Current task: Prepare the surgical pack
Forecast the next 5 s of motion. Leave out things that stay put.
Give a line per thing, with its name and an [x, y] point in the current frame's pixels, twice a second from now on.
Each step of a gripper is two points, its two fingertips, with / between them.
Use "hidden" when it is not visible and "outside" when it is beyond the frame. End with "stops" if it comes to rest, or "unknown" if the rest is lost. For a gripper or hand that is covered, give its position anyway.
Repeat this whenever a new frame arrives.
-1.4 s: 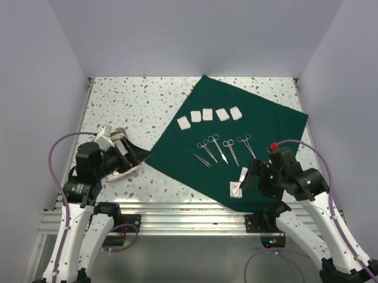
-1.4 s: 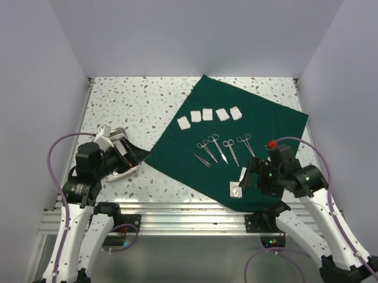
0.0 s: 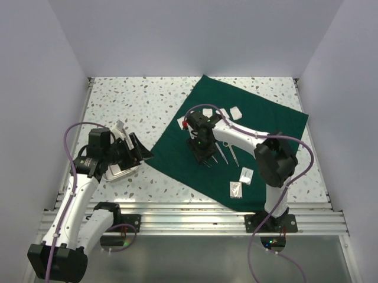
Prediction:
steel tweezers: [203, 160] [202, 160] [200, 160] [180, 157] [163, 155] [156, 155] [136, 156] [127, 157] stops
robot's left gripper: [140, 162]/[153, 155] [140, 162]/[153, 155] [143, 160]/[155, 153] [158, 151]/[162, 148] [161, 148]/[163, 147] [155, 139]/[155, 139] [120, 151]/[120, 151] [120, 152]/[120, 152] [120, 154]/[125, 153] [121, 152]/[129, 149] [121, 152]/[130, 149]
robot's right gripper: [199, 163]/[207, 158] [200, 161]/[205, 157] [203, 158]/[203, 158] [169, 158]/[169, 158] [163, 155]/[163, 155] [162, 148]/[171, 149] [197, 151]/[207, 149] [208, 152]/[214, 150] [209, 150]/[213, 149] [209, 155]/[213, 153] [210, 156]/[214, 154]

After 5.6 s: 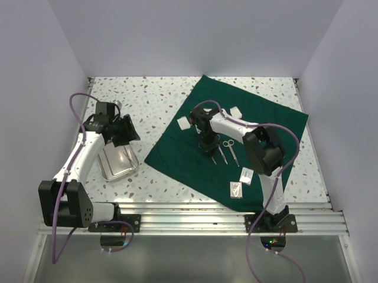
small ring-handled forceps: [207, 150] [199, 148] [190, 150] [187, 153] [183, 154] [144, 140] [122, 145] [124, 155] [128, 157] stops
pointed steel scissors: [219, 148] [219, 148] [219, 148] [219, 148] [219, 148] [219, 148] [219, 148] [219, 148] [218, 148] [217, 148] [211, 147]
robot's left gripper: [129, 142]/[139, 138] [157, 145]/[164, 140] [175, 144]/[180, 139] [178, 145]/[182, 142] [180, 142]/[180, 142] [136, 127]/[136, 127] [118, 141]/[118, 141] [116, 149]/[123, 146] [122, 139]/[130, 135] [147, 136]/[153, 134] [167, 137]/[173, 133]
robot's right gripper: [210, 155]/[211, 155] [201, 153]/[202, 152] [191, 154]/[192, 153] [188, 156]/[189, 156] [186, 156]/[189, 155] [193, 153]/[202, 150] [201, 156]/[211, 153] [212, 155]/[223, 152] [218, 154]/[224, 152] [219, 153]/[221, 152] [215, 151]/[215, 151]

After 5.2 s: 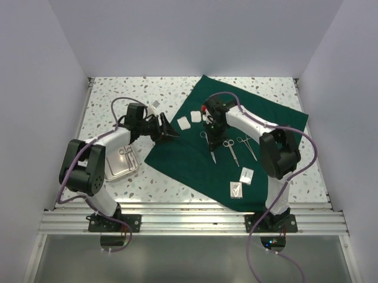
pointed steel scissors: [209, 146] [201, 146] [196, 147] [171, 144] [135, 142] [127, 154] stops
short steel scissors: [232, 152] [232, 152] [232, 152] [232, 152] [232, 152] [232, 152] [232, 152] [232, 152] [232, 152] [225, 151] [210, 148]
robot's left gripper: [174, 140]/[180, 135] [184, 142]/[190, 137] [191, 143]/[196, 139] [187, 140]/[187, 140] [128, 140]/[129, 140] [125, 147]/[125, 147] [119, 149]/[129, 143] [135, 141]/[145, 136] [138, 141]/[148, 136] [151, 139]/[160, 135] [177, 137]/[184, 132]
robot's right gripper: [211, 150]/[212, 150] [202, 150]/[202, 150] [197, 150]/[197, 150] [190, 150]/[196, 149] [197, 146]/[203, 145] [203, 144]/[211, 143] [228, 152]/[237, 150] [233, 155]/[239, 153] [232, 155]/[236, 154] [233, 154]/[234, 154] [212, 148]/[213, 148]

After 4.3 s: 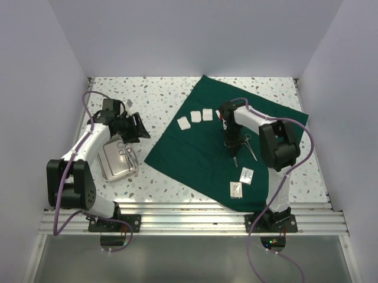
short steel scissors: [232, 152] [217, 149] [201, 146] [174, 144] [144, 143] [124, 145] [126, 152] [127, 155] stops
robot's left gripper: [140, 140]/[150, 136] [163, 135]/[171, 131] [185, 139]/[192, 134] [192, 136]/[192, 136] [143, 128]/[143, 128] [119, 137]/[119, 137] [116, 151]/[123, 147] [120, 147]/[129, 143] [129, 142]/[137, 139] [130, 141]/[138, 138] [133, 140]/[142, 137]
robot's right gripper: [233, 155]/[234, 155] [227, 150]/[228, 150] [200, 148]/[201, 148] [195, 148]/[196, 148] [205, 140]/[214, 139] [223, 134]/[231, 133] [229, 141]/[238, 141] [241, 142]/[249, 141] [245, 148]/[253, 147] [247, 150]/[250, 149] [246, 149]/[248, 149]

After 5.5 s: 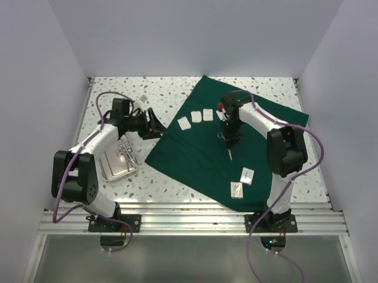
long ring-handled forceps: [226, 144] [212, 145] [197, 145] [154, 139] [127, 146] [123, 154] [123, 158] stops
small shiny white packet: [237, 190] [237, 190] [237, 190] [237, 190] [237, 190] [237, 190] [237, 190] [237, 190] [236, 190] [230, 185] [229, 185]
robot's left gripper: [162, 135]/[168, 131] [185, 139]/[190, 134] [188, 137]/[188, 137] [152, 128]/[152, 128] [119, 139]/[119, 139] [117, 149]/[120, 147] [121, 144]/[128, 140] [133, 134]/[140, 132] [137, 134]/[144, 131] [159, 129]/[165, 127] [172, 133]/[178, 131]
robot's right gripper: [227, 147]/[229, 147] [199, 143]/[201, 143] [194, 146]/[196, 145] [195, 144]/[204, 141] [206, 145]/[215, 143] [215, 152]/[225, 150] [233, 177]/[244, 177] [234, 192]/[244, 193] [233, 193]/[241, 194] [229, 172]/[229, 172] [231, 187]/[238, 188]

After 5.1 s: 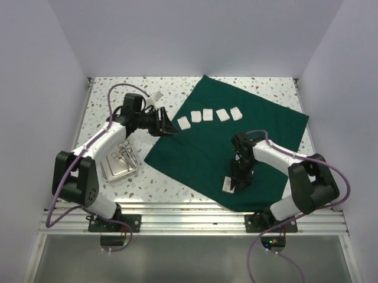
small shiny white packet: [229, 185] [228, 184] [227, 184] [216, 161] [201, 143] [198, 144] [159, 140] [116, 151] [111, 165] [115, 168] [118, 169]
robot's left gripper: [173, 134]/[179, 132] [176, 141]/[182, 140] [176, 142]/[182, 140] [184, 142]/[189, 140] [192, 144]/[196, 142] [195, 143]/[195, 143] [150, 135]/[150, 135] [115, 153]/[115, 153] [106, 165]/[106, 165] [111, 169]/[116, 166] [113, 152]/[122, 148]
robot's right gripper: [231, 189]/[238, 190] [229, 188]/[234, 189] [231, 186]/[231, 186] [219, 163]/[219, 163] [205, 146]/[205, 146] [201, 147]/[202, 147] [206, 147]/[216, 148] [210, 151]/[219, 151] [212, 157]/[222, 157] [212, 158]/[222, 158] [238, 161]/[247, 163]

